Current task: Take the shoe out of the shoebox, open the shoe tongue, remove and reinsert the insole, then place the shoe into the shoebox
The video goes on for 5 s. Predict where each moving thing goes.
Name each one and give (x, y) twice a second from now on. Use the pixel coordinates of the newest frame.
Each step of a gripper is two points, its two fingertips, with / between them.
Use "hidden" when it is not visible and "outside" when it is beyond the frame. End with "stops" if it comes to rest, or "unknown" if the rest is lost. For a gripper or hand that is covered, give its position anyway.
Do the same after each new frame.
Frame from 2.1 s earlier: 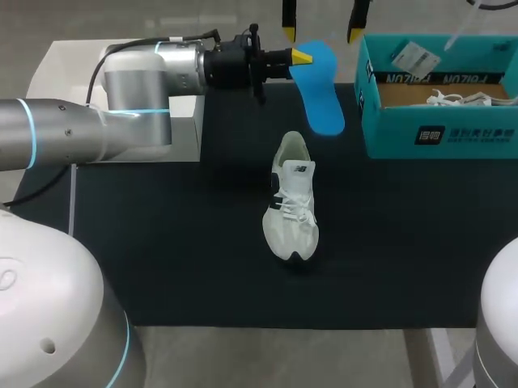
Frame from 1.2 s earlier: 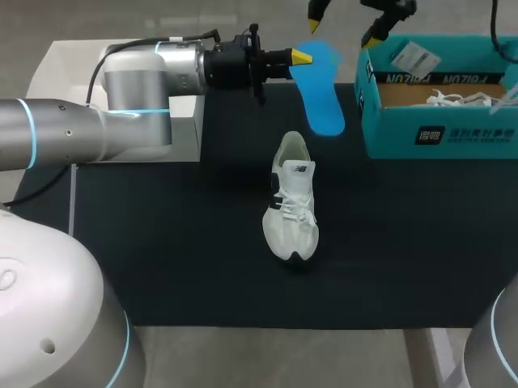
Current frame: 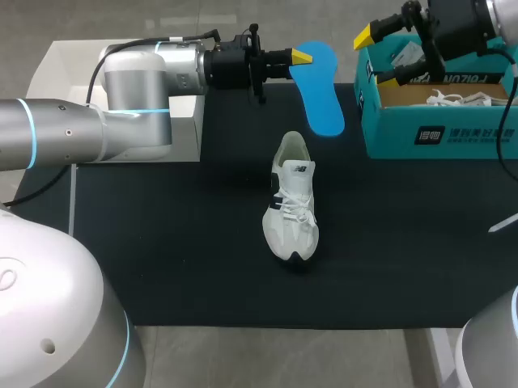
blue and black insole: (318, 86) (318, 86) (317, 86) (315, 83) (309, 72) (302, 61) (299, 55) (296, 49) (298, 42) (295, 40) (299, 50)
robot's left gripper: (312, 64)/(312, 62) (312, 64)/(312, 62) (312, 64)/(312, 62) (308, 55)/(308, 54) (298, 30)/(298, 29) (297, 37)/(297, 37) (293, 34)/(293, 34) (292, 42)/(293, 43) (295, 40)/(295, 42) (295, 42)/(295, 43) (295, 44)/(295, 46)
robot's right gripper: (355, 48)/(374, 80) (369, 68)/(376, 100) (367, 69)/(371, 101) stops

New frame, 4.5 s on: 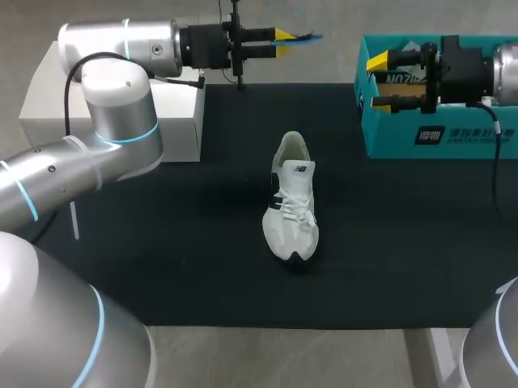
blue and black insole: (295, 40) (299, 50) (304, 58) (320, 54) (335, 51) (341, 48) (343, 49) (344, 50) (346, 49) (346, 44) (342, 27)
robot's left gripper: (295, 42)/(295, 43) (295, 44)/(295, 46) (301, 66)/(301, 68) (317, 58)/(317, 59) (333, 60)/(333, 61) (338, 57)/(338, 58) (341, 58)/(341, 60) (339, 55)/(338, 69) (295, 58)/(286, 92) (239, 67)/(223, 95) (225, 74)/(208, 102)
robot's right gripper: (367, 68)/(371, 100) (367, 68)/(371, 100) (368, 66)/(372, 98) (358, 42)/(362, 70) (346, 51)/(349, 63) (347, 56)/(349, 64) (348, 56)/(349, 62) (349, 59)/(349, 61) (349, 60)/(350, 62) (350, 53)/(350, 55) (347, 38)/(347, 40)

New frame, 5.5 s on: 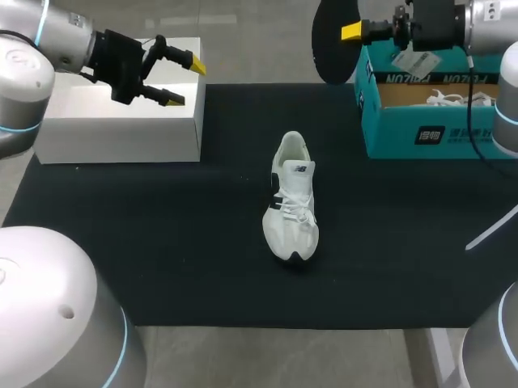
blue and black insole: (337, 23) (336, 23) (333, 22) (332, 19) (332, 19) (324, 25) (317, 32) (302, 50) (293, 65) (293, 72) (297, 91)
robot's left gripper: (204, 73)/(186, 101) (193, 74)/(177, 104) (186, 82)/(168, 112) stops
robot's right gripper: (342, 35)/(342, 36) (341, 35)/(341, 36) (338, 35)/(339, 36) (337, 32)/(337, 33) (337, 32)/(337, 33) (337, 32)/(337, 33) (331, 34)/(331, 35) (302, 75)/(303, 75) (295, 86)/(296, 87) (295, 96)/(295, 97) (302, 116)/(303, 116)

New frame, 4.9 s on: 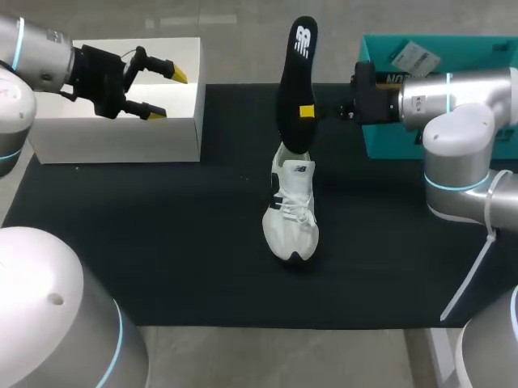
blue and black insole: (297, 87) (296, 103) (296, 121) (295, 138) (295, 142) (295, 143) (293, 153) (294, 162) (295, 164) (294, 167) (294, 170)
robot's right gripper: (300, 112)/(301, 112) (299, 129)/(300, 129) (299, 146)/(300, 145) (298, 165)/(298, 165) (298, 161)/(303, 158) (302, 143)/(305, 141) (299, 151)/(299, 151) (298, 168)/(299, 168) (303, 147)/(307, 145) (304, 148)/(304, 148) (301, 160)/(301, 160)

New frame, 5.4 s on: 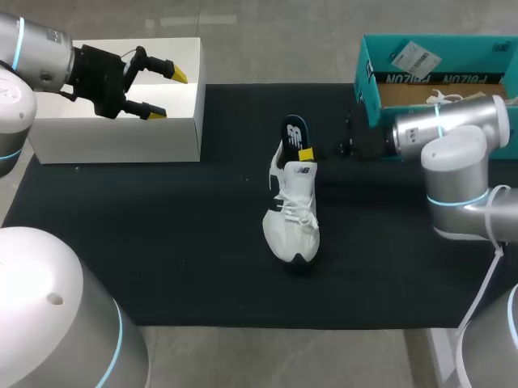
blue and black insole: (294, 173) (292, 173) (295, 161) (295, 162) (295, 165) (295, 167) (294, 171) (294, 167) (293, 167) (294, 176) (294, 181)
robot's right gripper: (299, 158)/(304, 157) (300, 158)/(301, 158) (304, 147)/(305, 147) (300, 157)/(303, 157) (303, 158)/(303, 158) (300, 164)/(300, 164) (300, 168)/(300, 168) (298, 154)/(302, 157) (298, 153)/(299, 153) (302, 160)/(302, 161) (299, 162)/(300, 164)

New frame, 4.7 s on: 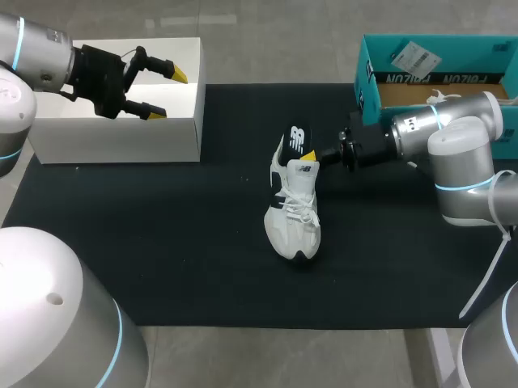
blue and black insole: (295, 180) (294, 182) (293, 183) (292, 193) (292, 195) (292, 197) (292, 200) stops
robot's right gripper: (301, 165)/(301, 165) (298, 154)/(302, 160) (299, 154)/(299, 155) (296, 168)/(297, 169) (294, 152)/(299, 158) (294, 155)/(294, 155) (293, 168)/(293, 169) (289, 157)/(296, 165) (292, 145)/(305, 158) (298, 134)/(314, 145) (303, 126)/(305, 127)

